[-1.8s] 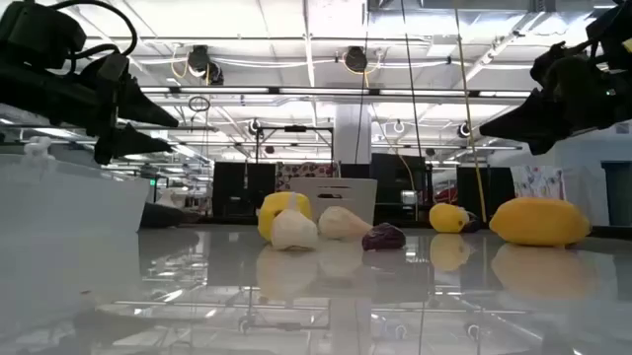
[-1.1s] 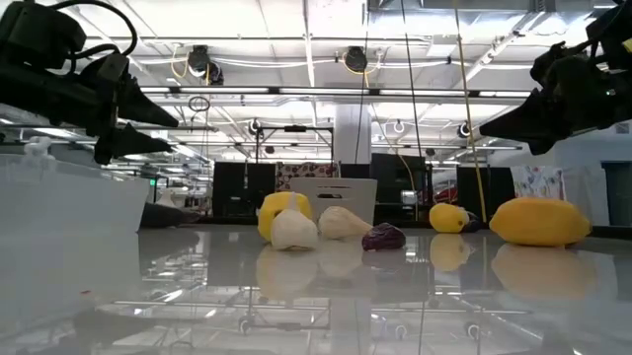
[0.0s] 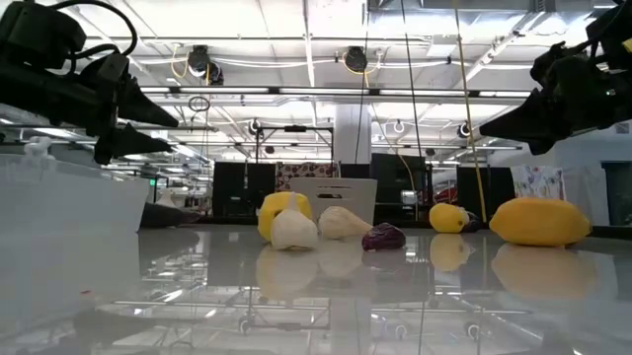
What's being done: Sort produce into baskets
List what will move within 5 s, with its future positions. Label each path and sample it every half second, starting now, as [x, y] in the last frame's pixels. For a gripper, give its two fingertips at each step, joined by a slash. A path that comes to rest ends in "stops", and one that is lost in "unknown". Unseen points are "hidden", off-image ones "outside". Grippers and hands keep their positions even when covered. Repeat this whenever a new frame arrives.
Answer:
small yellow lemon: [448, 218] [448, 218] [448, 218] [448, 218] [448, 218] [448, 218] [448, 218] [448, 218] [448, 218] [445, 211] [400, 164]
robot's left gripper: [170, 147]/[176, 126] [170, 147]/[176, 126] [170, 147]/[176, 126] [173, 140]/[181, 112] [180, 97]/[183, 71] [190, 55]/[191, 35] [218, 78]/[219, 71] [220, 84]/[222, 79] [219, 89]/[220, 83] [210, 102]/[215, 103] [185, 121]/[199, 123]
robot's right gripper: [480, 132]/[480, 132] [480, 132]/[480, 132] [479, 131]/[479, 131] [478, 128]/[478, 129] [461, 86]/[466, 104] [435, 112]/[451, 123] [413, 146]/[432, 152] [418, 190]/[444, 189] [429, 219]/[458, 215] [438, 222]/[458, 218] [396, 165]/[411, 169]

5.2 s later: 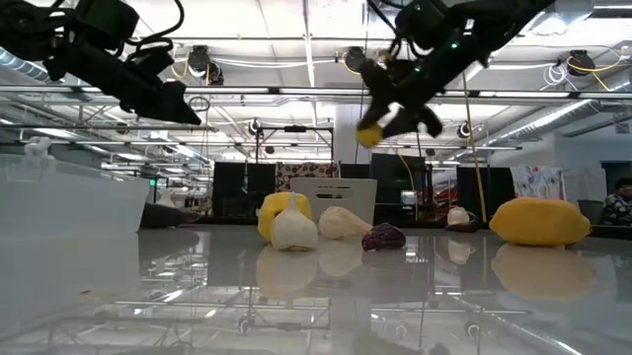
small yellow lemon: [370, 135] [340, 125] [337, 161] [329, 202] hidden hidden hidden hidden hidden hidden hidden
yellow-orange mango: [540, 222] [540, 222] [540, 222] [540, 222] [540, 222] [540, 222] [540, 222] [540, 222] [540, 222] [536, 221] [526, 218]
robot's left gripper: [186, 120]/[200, 122] [187, 117]/[202, 118] [197, 103]/[210, 101] [199, 103]/[211, 100] [198, 106]/[210, 104] stops
robot's right gripper: [356, 129]/[369, 138] [331, 121]/[344, 131] [329, 158]/[342, 164] [321, 134]/[339, 141] [371, 140]/[391, 151] [431, 139]/[453, 146] [471, 136]/[497, 137] [418, 128]/[447, 138] [489, 143]/[521, 139] [516, 205]/[548, 198] [531, 230]/[555, 222]

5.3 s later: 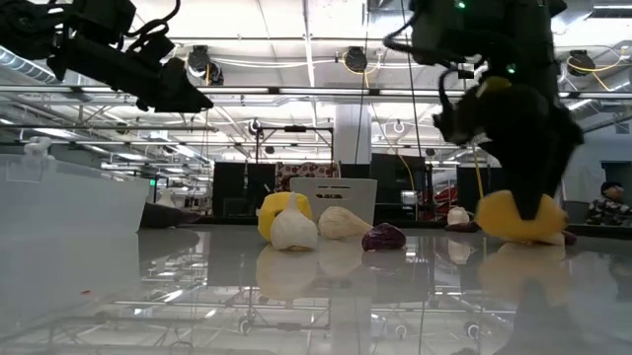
yellow-orange mango: [520, 216] [382, 140] [332, 163] hidden hidden hidden hidden hidden hidden hidden hidden
yellow bell pepper: [284, 217] [284, 217] [284, 217] [284, 217] [284, 217] [284, 217] [284, 217] [284, 217] [289, 217] [300, 215] [315, 155]
robot's left gripper: [202, 110]/[212, 105] [200, 115]/[210, 111] [199, 119]/[209, 115] [200, 123]/[210, 119] [203, 122]/[211, 117] [204, 119]/[213, 113] [212, 99]/[220, 91] [220, 71]/[225, 62] [220, 69]/[226, 60] [224, 59]/[227, 46] [234, 87]/[238, 76]
robot's right gripper: [527, 218]/[538, 217] [369, 135]/[382, 138] [322, 148]/[338, 149] [322, 157]/[342, 157] [275, 107]/[301, 137] [276, 112]/[308, 142] [266, 76]/[294, 104] [258, 148]/[295, 164] [269, 200]/[312, 207] [280, 221]/[320, 226] [296, 135]/[319, 137]

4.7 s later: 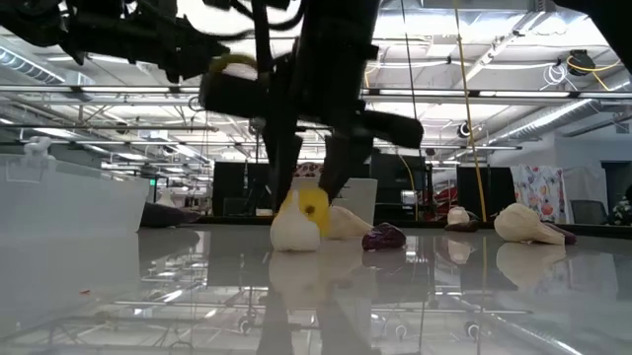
yellow bell pepper: [304, 212] [322, 117] [339, 151] hidden hidden hidden hidden hidden hidden hidden hidden
robot's left gripper: [227, 66]/[230, 53] [236, 99]/[241, 91] [218, 135]/[232, 138] [212, 129]/[229, 130] [169, 141]/[191, 141] [137, 194]/[162, 197] [127, 212]/[150, 219] [122, 220]/[144, 228] [106, 218]/[128, 227] [112, 220]/[128, 226] [119, 216]/[129, 221]
robot's right gripper: [283, 204]/[315, 207] [311, 118]/[330, 117] [329, 152]/[340, 148] [343, 161]/[356, 153] [375, 120]/[390, 121] [393, 114]/[407, 127] stops

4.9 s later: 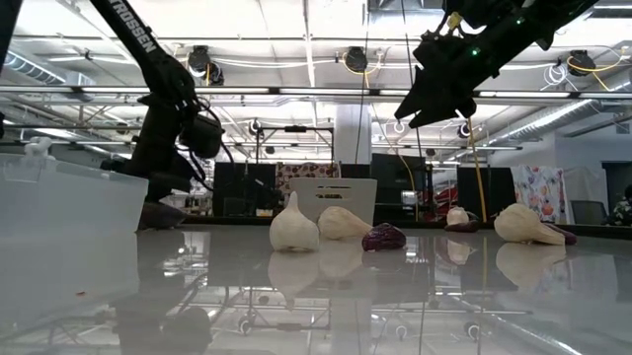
small yellow fruit: hidden [169, 167] [257, 139] [324, 123] hidden hidden hidden hidden hidden hidden hidden
robot's left gripper: [117, 219]/[128, 224] [140, 190]/[150, 193] [265, 145]/[273, 139] [333, 122]/[339, 117] [322, 138]/[333, 133] [233, 107]/[242, 89] [81, 82]/[102, 64] outside outside outside outside
robot's right gripper: [395, 117]/[408, 126] [395, 117]/[408, 126] [392, 113]/[406, 123] [393, 114]/[406, 124] [393, 115]/[407, 125] [395, 118]/[407, 125] [392, 113]/[401, 116] [389, 109]/[397, 111] [377, 86]/[387, 90] [374, 77]/[385, 84] [375, 80]/[386, 86]

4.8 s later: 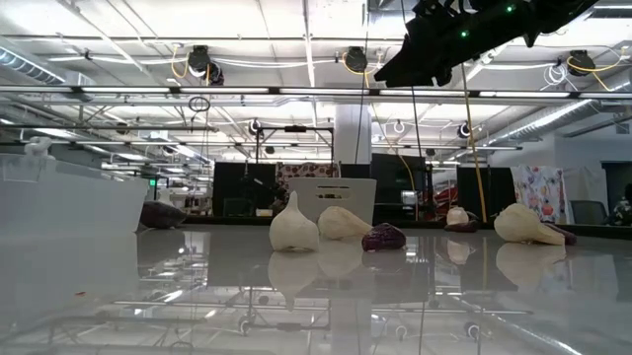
large golden-yellow fruit: hidden hidden [25, 47] [216, 64] [298, 126] [315, 147] [324, 172] [331, 196] [331, 200] stops
robot's left gripper: outside outside outside [239, 66]/[248, 64] [305, 138]/[310, 138] [312, 155]/[318, 153] [334, 146]/[337, 144] [330, 145]/[335, 147] [301, 115]/[307, 116] [212, 134]/[222, 136] [165, 179]/[182, 186]
robot's right gripper: [374, 78]/[385, 84] [375, 93]/[386, 98] [374, 93]/[385, 99] [375, 95]/[385, 99] [394, 126]/[401, 126] [398, 139]/[409, 141] [386, 120]/[402, 132] [378, 104]/[394, 120] stops

